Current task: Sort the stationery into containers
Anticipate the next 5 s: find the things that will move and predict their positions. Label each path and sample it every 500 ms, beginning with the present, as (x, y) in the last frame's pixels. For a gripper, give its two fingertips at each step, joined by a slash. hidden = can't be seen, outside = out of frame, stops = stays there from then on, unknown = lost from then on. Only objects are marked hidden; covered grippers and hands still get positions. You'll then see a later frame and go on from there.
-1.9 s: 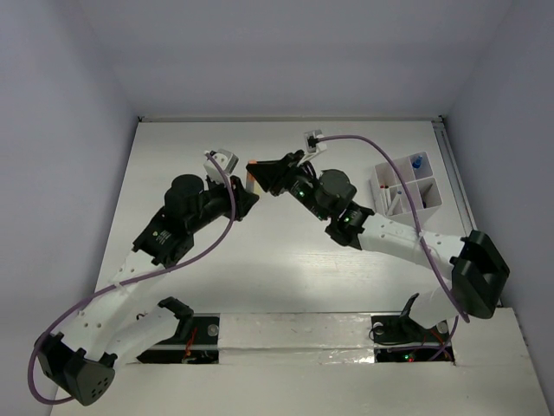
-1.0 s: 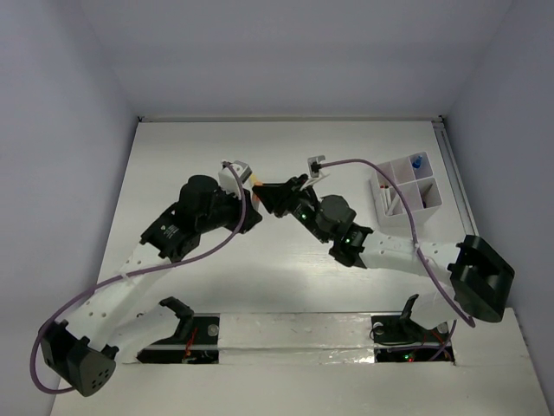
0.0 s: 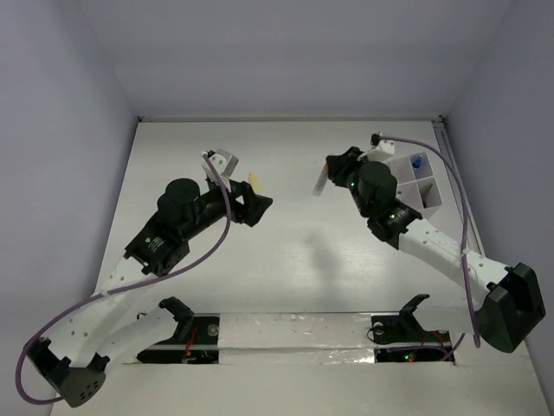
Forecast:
orange-capped highlighter: (323, 177) hidden hidden hidden hidden (408, 196) stops
yellow highlighter body: (255, 185) (255, 185) (255, 185) (255, 185) (255, 185) (255, 185) (255, 185) hidden hidden (252, 163) (233, 179)
robot's left gripper: (250, 186)/(271, 198) (236, 201)/(264, 219) (229, 198)/(257, 217) (227, 198)/(256, 216) (226, 197)/(255, 215) (225, 195)/(255, 211) (210, 190)/(242, 197) (209, 190)/(241, 195) (216, 192)/(242, 197) (221, 196)/(245, 200) (227, 192)/(243, 194)
robot's right gripper: (326, 157)/(332, 158) (424, 160)/(430, 164) (429, 169)/(435, 172) (418, 174)/(424, 176) (411, 175)/(425, 179) (340, 155)/(340, 155) (259, 170)/(277, 166) (243, 185)/(259, 180) (254, 184)/(259, 182) (246, 160)/(251, 159) (229, 177)/(233, 176)

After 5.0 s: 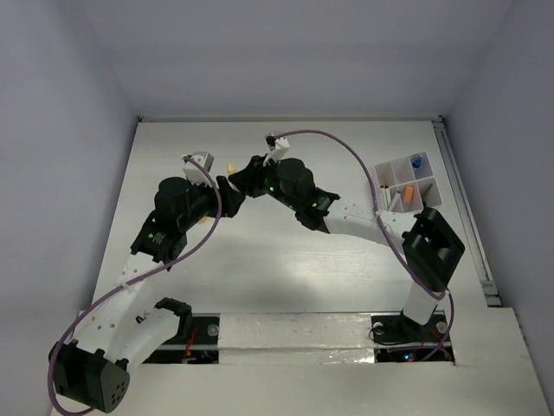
yellow highlighter body: (233, 179) (231, 180) (230, 180) (221, 175) (222, 165) (220, 161) (222, 162) (223, 162) (231, 164) (235, 168) (239, 171)
robot's left gripper: (227, 192)/(243, 194) (233, 192)/(240, 193) (233, 192)/(236, 193) (225, 187)/(228, 188) (228, 177)/(231, 178) (228, 174)/(231, 175) (230, 174)/(233, 176) (231, 174)/(234, 175) (238, 177)/(241, 179) (244, 184)/(247, 185) (245, 184)/(247, 186)
robot's right gripper: (229, 177)/(233, 176) (225, 179)/(229, 178) (223, 179)/(227, 178) (252, 170)/(254, 168) (228, 213)/(233, 200) (203, 229)/(208, 205) (200, 219)/(201, 202) (211, 218)/(212, 212) (247, 213)/(251, 210) (263, 193)/(268, 192) (274, 204)/(280, 202)

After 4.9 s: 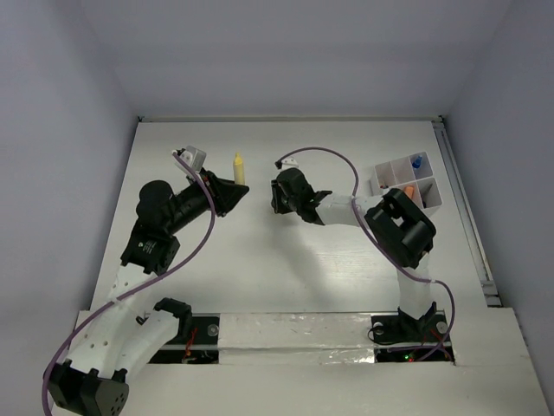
yellow highlighter body: (239, 171) (238, 171) (238, 171) (239, 173) (247, 179) (255, 184) (255, 185) (255, 185) (253, 187) (254, 190) (255, 199)
yellow highlighter cap: hidden (286, 211) (286, 211) (282, 195) (269, 162) (258, 152) (256, 158) (251, 163) (253, 164) (255, 167) (256, 180)
robot's left gripper: (245, 184)/(247, 186) (245, 184)/(247, 186) (243, 185)/(246, 186) (244, 186)/(247, 187) (254, 193)/(256, 195) (261, 197)/(262, 199) (262, 199)/(263, 201) (261, 199)/(263, 201) (260, 200)/(261, 202) (262, 204)/(263, 206) (261, 210)/(262, 212)
robot's right gripper: (273, 202)/(278, 201) (276, 207)/(286, 204) (277, 206)/(284, 202) (280, 206)/(285, 204) (263, 132)/(267, 129) (249, 144)/(249, 141) (251, 148)/(249, 145) (247, 153)/(245, 151) (250, 158)/(248, 157) (254, 164)/(252, 161) (250, 175)/(250, 172)

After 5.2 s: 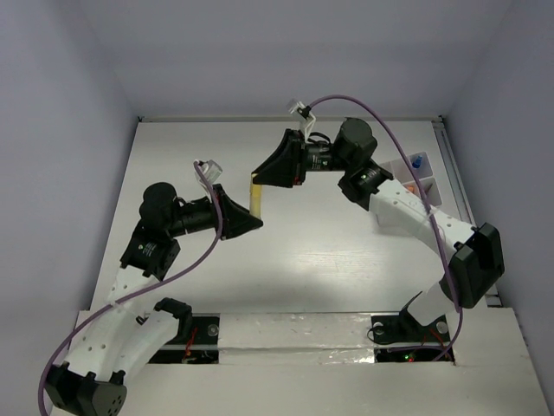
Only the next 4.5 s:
yellow highlighter body: (255, 203) (256, 210) (258, 215) (260, 218) (266, 250) (293, 211) hidden hidden hidden hidden
yellow highlighter cap: (256, 185) (256, 193) (258, 196) (261, 199) (265, 231) (297, 193) hidden hidden hidden hidden
robot's left gripper: (261, 217)/(262, 219) (262, 225)/(263, 228) (265, 228)/(266, 230) (263, 229)/(265, 231) (257, 197)/(265, 207) (239, 186)/(259, 206) (240, 201)/(262, 220) (237, 207)/(261, 228) (235, 206)/(260, 228) (230, 202)/(257, 221)
robot's right gripper: (253, 183)/(252, 180) (256, 195)/(254, 191) (254, 201)/(254, 197) (256, 199)/(256, 196) (258, 222)/(258, 220) (295, 182)/(295, 181) (393, 148)/(398, 150) (422, 159)/(428, 160) (415, 173)/(427, 176) (400, 157)/(433, 167)

